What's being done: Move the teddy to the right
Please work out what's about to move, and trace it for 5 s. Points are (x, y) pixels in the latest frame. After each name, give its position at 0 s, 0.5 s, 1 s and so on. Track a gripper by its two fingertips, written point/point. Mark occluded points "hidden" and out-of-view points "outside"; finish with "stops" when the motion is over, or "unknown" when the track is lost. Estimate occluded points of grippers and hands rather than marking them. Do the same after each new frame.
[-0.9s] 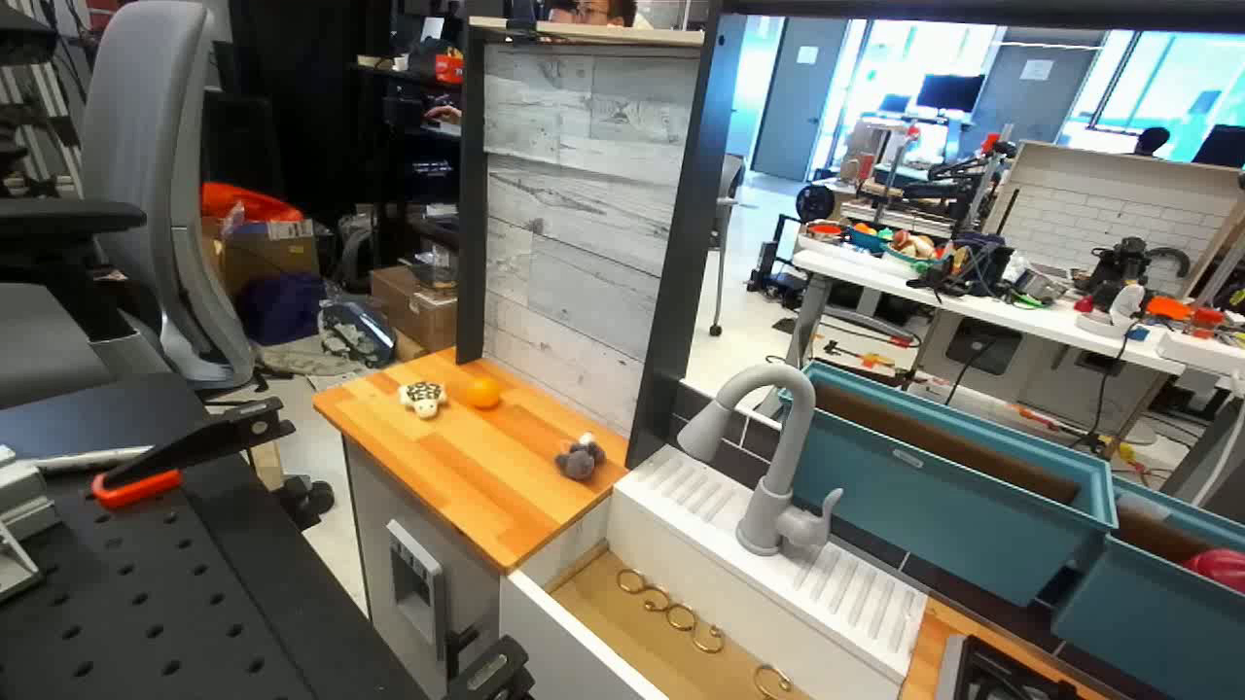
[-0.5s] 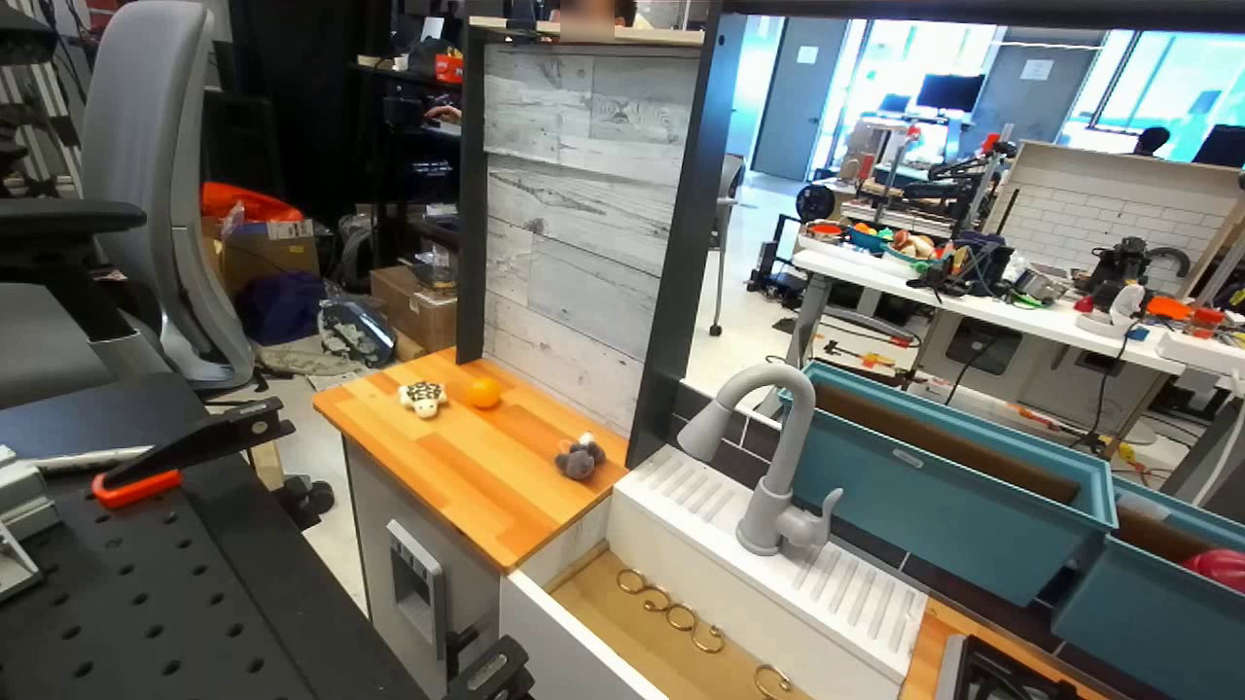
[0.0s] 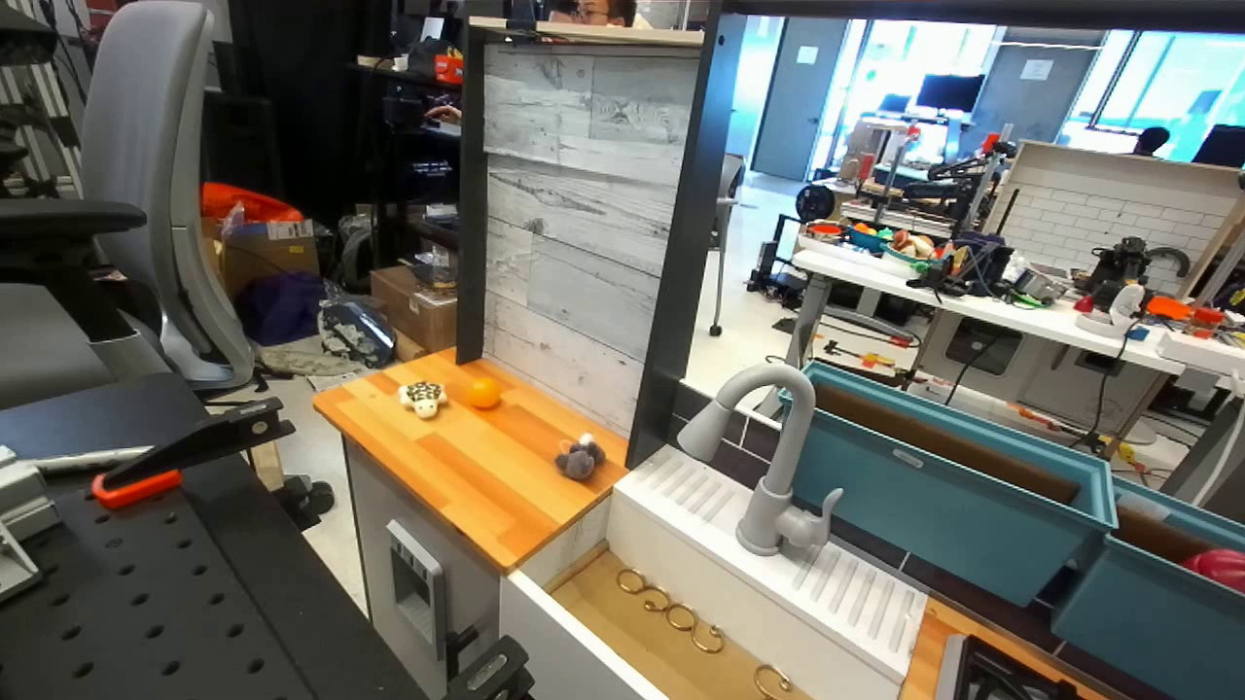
gripper: outside outside outside/(317, 1) (500, 217)/(417, 207) (488, 311)/(416, 297) (458, 337)/(391, 326) (453, 373)/(384, 364) (453, 409)/(383, 404) (448, 419)/(377, 423) (454, 391)/(388, 396) (440, 406)/(402, 410)

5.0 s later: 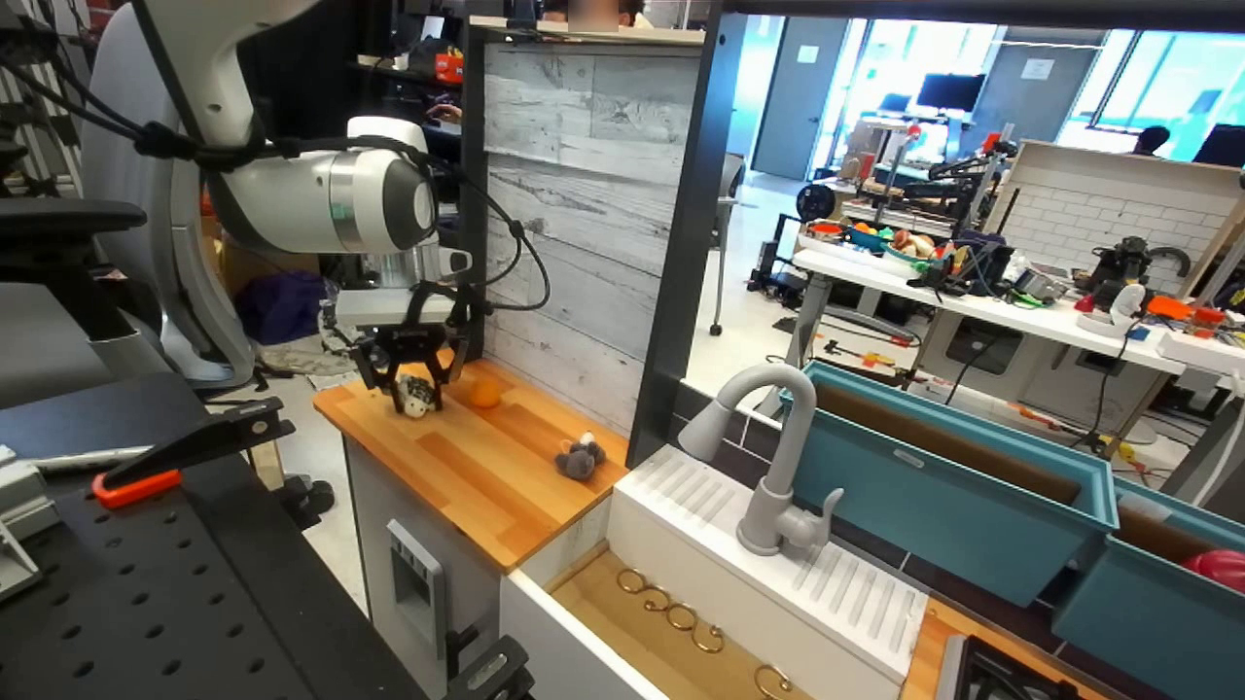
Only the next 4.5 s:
small plush turtle with spotted shell: (416, 395) (420, 390) (418, 377) (438, 395) (462, 417) (487, 447) (487, 482) (471, 492) stops
gripper: (440, 406)/(402, 410) (433, 407)/(426, 407) (429, 397)/(421, 398) (442, 404)/(434, 405) (478, 439)/(470, 439) (508, 470)/(500, 471) (527, 468)/(485, 471) (537, 449)/(465, 455) (500, 412)/(430, 408) (463, 343)/(399, 325)

